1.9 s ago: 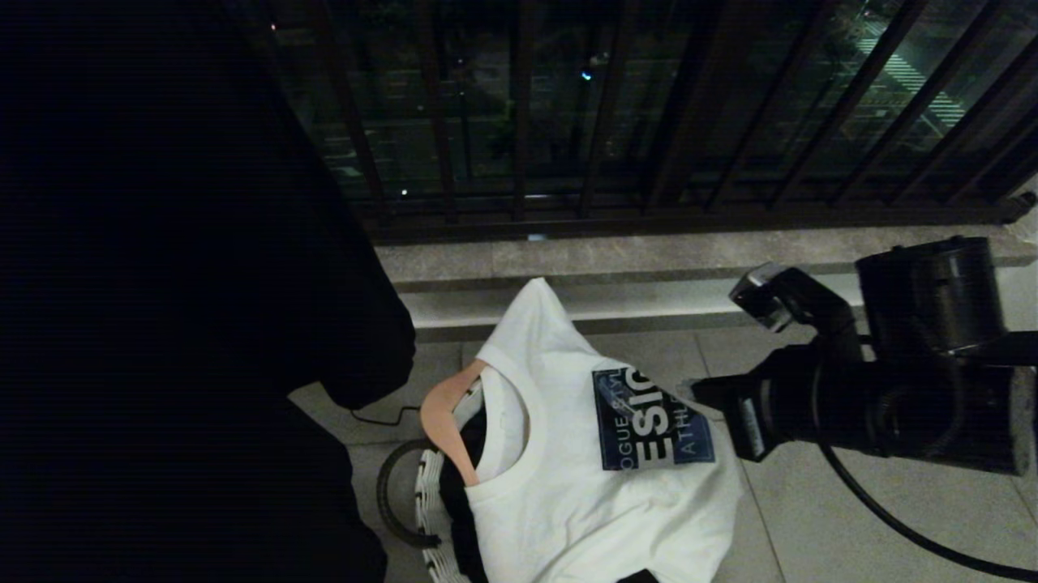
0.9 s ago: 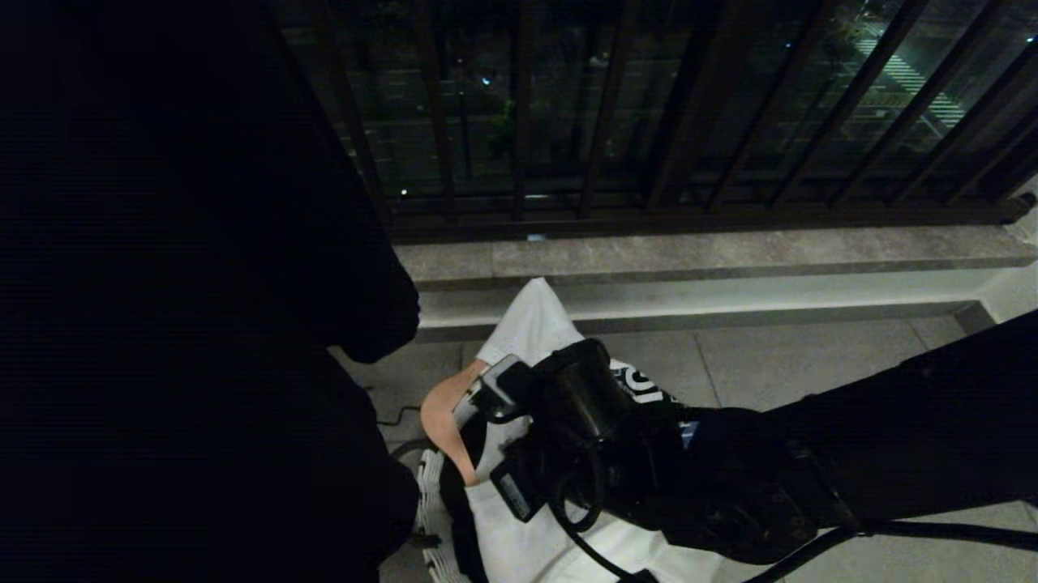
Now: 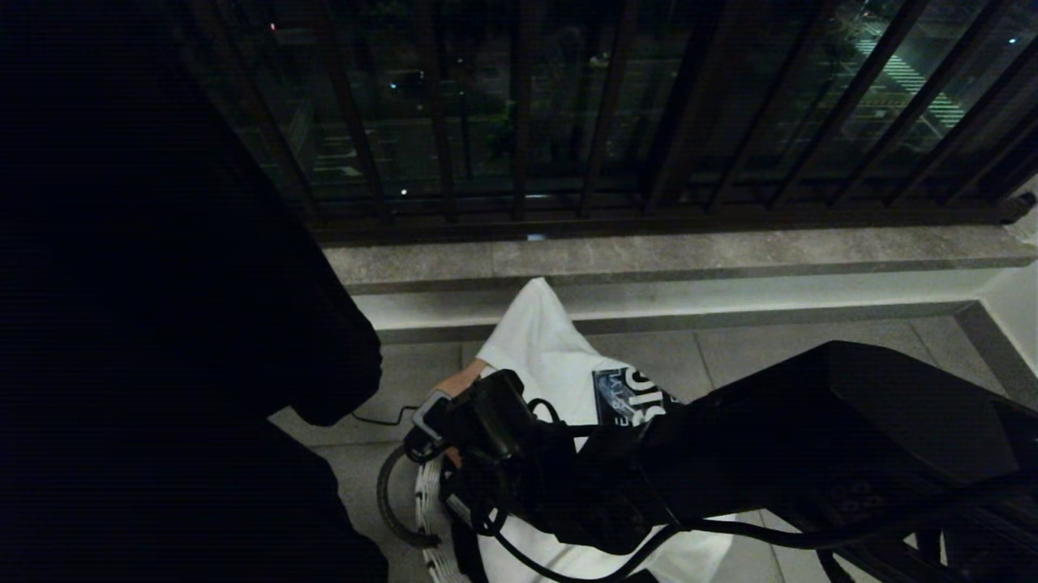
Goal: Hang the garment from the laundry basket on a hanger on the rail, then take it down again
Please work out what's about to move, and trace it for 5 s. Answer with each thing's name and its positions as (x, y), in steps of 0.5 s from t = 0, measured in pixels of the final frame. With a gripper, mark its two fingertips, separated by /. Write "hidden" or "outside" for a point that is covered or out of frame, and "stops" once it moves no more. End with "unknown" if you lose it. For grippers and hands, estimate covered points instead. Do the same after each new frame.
white T-shirt on wooden hanger: (576, 457) (576, 457) (576, 457) (576, 457) (572, 453) (568, 451) (575, 450) (608, 446) (649, 440) (701, 430) (767, 426)
robot's right gripper: (442, 474)/(465, 444) (420, 478)/(460, 427) (420, 480)/(465, 423) (423, 474)/(469, 418) (435, 461)/(458, 433) (440, 457)/(453, 441) (445, 462)/(460, 445) (458, 456)/(476, 439) (503, 446)/(525, 427) (581, 440)/(604, 420) (699, 436)/(720, 413)

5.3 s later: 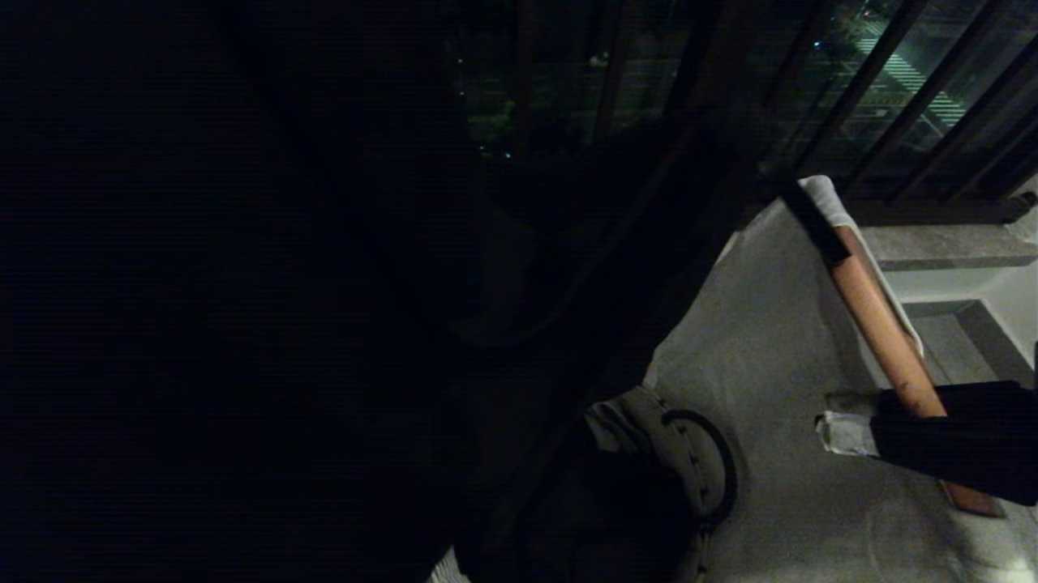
white T-shirt on wooden hanger: (803, 434) (841, 440) (811, 467) (777, 496) (750, 519) (757, 508) (792, 482) (833, 452) (849, 437) (865, 424) (871, 422)
robot's right gripper: (799, 421)/(810, 400) (864, 407)/(870, 391) (814, 481)/(825, 463) (753, 574)/(765, 553) outside outside (766, 503)/(775, 486) (833, 431)/(831, 418) (900, 375)/(885, 369) (944, 329)/(920, 327) (958, 321)/(930, 321)

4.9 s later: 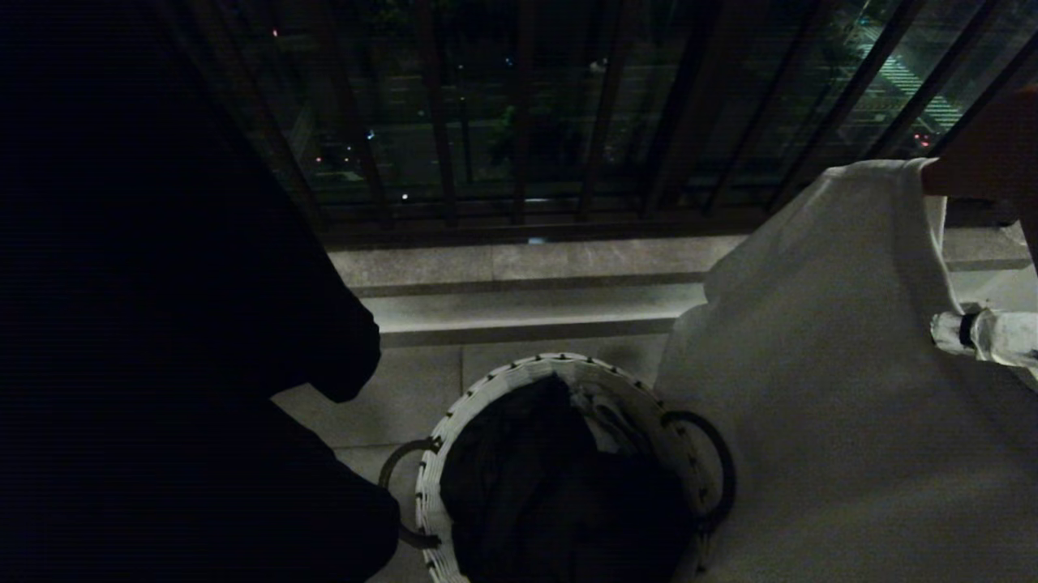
white T-shirt on wooden hanger: (871, 421) (868, 430) (871, 436) (875, 440) (876, 441) (876, 439) (877, 436) (879, 431) (879, 420) (879, 404) (879, 391)
robot's right gripper: (957, 322)/(930, 321) (945, 353)/(920, 348) (948, 376)/(924, 368) (951, 379)/(926, 371) (949, 381)/(925, 373) (953, 377)/(928, 369) (969, 379)/(940, 370) (993, 372)/(957, 363) (1025, 336)/(982, 329) (1033, 315)/(985, 309) outside/(993, 288)

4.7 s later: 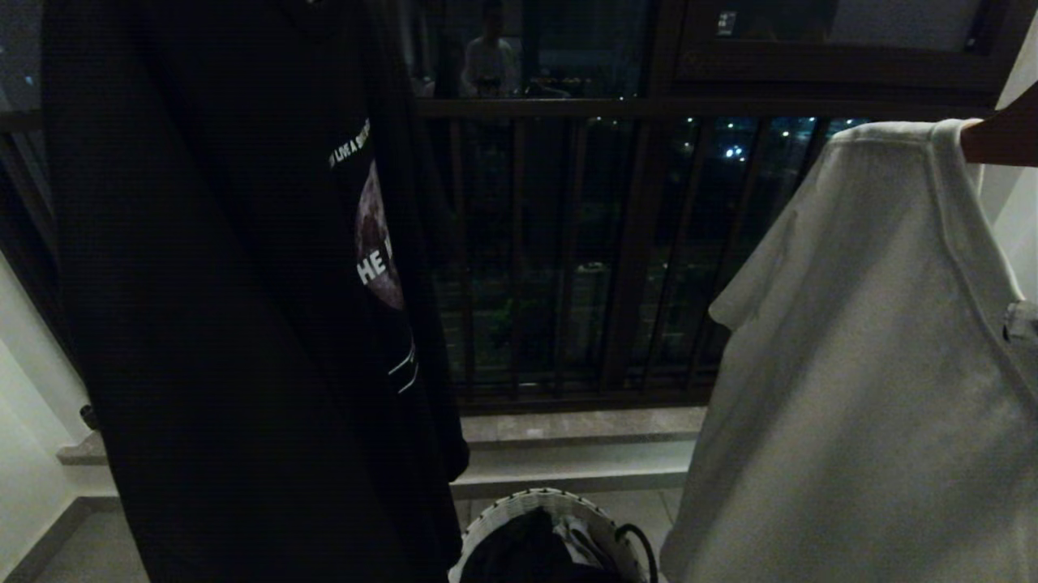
white T-shirt on wooden hanger: (879, 398) (879, 387) (880, 375) (883, 362) (884, 351) (887, 345) (889, 341) (893, 340) (902, 342) (894, 358) (880, 370)
robot's right gripper: (1035, 308)/(986, 303) outside/(998, 282) outside/(1007, 268) outside/(1026, 238) outside outside outside outside (1025, 123)/(995, 138) (936, 193)/(919, 203) (913, 228)/(898, 236)

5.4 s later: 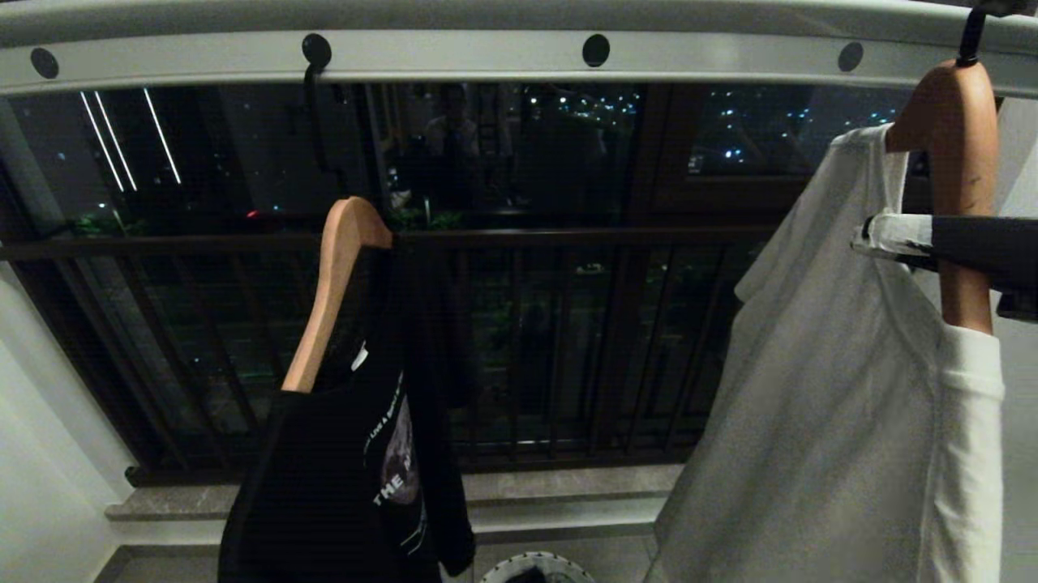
white T-shirt on wooden hanger: (853, 372) (838, 372) (837, 384) (821, 388) (809, 394) (801, 396) (797, 395) (792, 393) (781, 392) (770, 392) (768, 387)
robot's right gripper: (857, 220)/(848, 228) (849, 202)/(837, 215) (859, 243)/(841, 251) (847, 242)/(833, 250) (825, 249)/(816, 256) (812, 249)/(804, 256) (811, 246)/(802, 253) (806, 251)/(797, 257) (798, 258)/(788, 263) (786, 266)/(778, 268) (794, 259)/(786, 261)

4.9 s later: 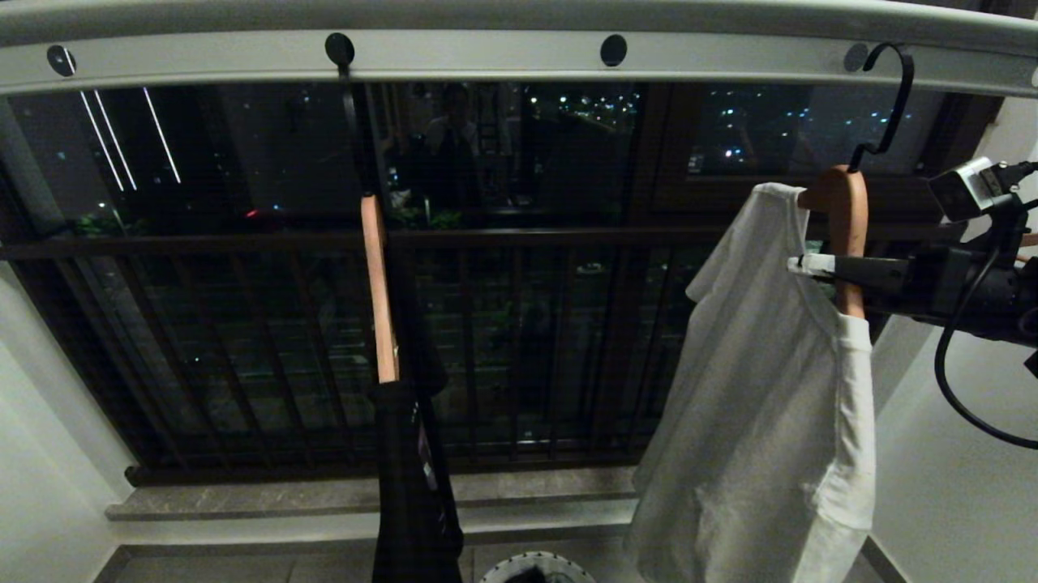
white T-shirt on wooden hanger: (766, 389) (775, 384) (768, 380) (760, 375) (756, 383) (749, 385) (742, 382) (739, 381) (734, 383) (726, 389) (725, 390)
robot's right gripper: (794, 261)/(786, 263) (794, 247)/(786, 250) (789, 240)/(781, 243) (791, 233)/(781, 236) (777, 242)/(767, 246) (769, 246)/(759, 250) (763, 241)/(753, 245) (759, 239)/(750, 242) (749, 244)/(741, 247) (740, 252)/(733, 255) (739, 254)/(731, 257)

